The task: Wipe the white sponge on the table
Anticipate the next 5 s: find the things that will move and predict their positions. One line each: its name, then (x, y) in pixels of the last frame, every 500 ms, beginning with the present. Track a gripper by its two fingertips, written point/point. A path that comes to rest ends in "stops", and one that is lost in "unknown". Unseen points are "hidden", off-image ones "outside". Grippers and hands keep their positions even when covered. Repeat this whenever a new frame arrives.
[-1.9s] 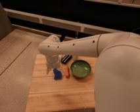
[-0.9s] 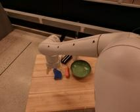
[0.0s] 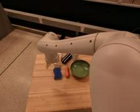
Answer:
robot's right gripper: (48, 69)/(61, 66) (46, 64)/(58, 59) (45, 67)/(58, 63) (49, 72)/(60, 67) (49, 74)/(60, 68) (47, 72)/(58, 66) (45, 74)/(55, 67) (47, 76)/(56, 69) (50, 78)/(59, 71) (52, 78)/(59, 73) (56, 76)/(56, 75)

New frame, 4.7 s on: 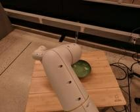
blue sponge: hidden hidden hidden (50, 78) (54, 79) (58, 78) hidden hidden (50, 77) (51, 78) (51, 74)
robot's right gripper: (54, 77)/(58, 74) (56, 76)/(56, 75) (53, 75)/(53, 75) (49, 79)/(50, 78) (52, 80)/(53, 79) (60, 76)/(61, 75) (60, 70)/(60, 69) (52, 72)/(52, 72) (48, 78)/(48, 77) (51, 81)/(52, 80) (50, 73)/(51, 73)

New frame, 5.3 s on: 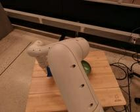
robot's right gripper: (49, 72)/(50, 72) (50, 73)/(51, 73) (57, 74)/(57, 74) (58, 73)/(58, 73) (53, 72)/(54, 72) (49, 76)/(50, 75) (47, 80)/(48, 79) (53, 82)/(54, 82) (59, 78)/(60, 77) (55, 74)/(59, 71) (49, 77)/(59, 70)

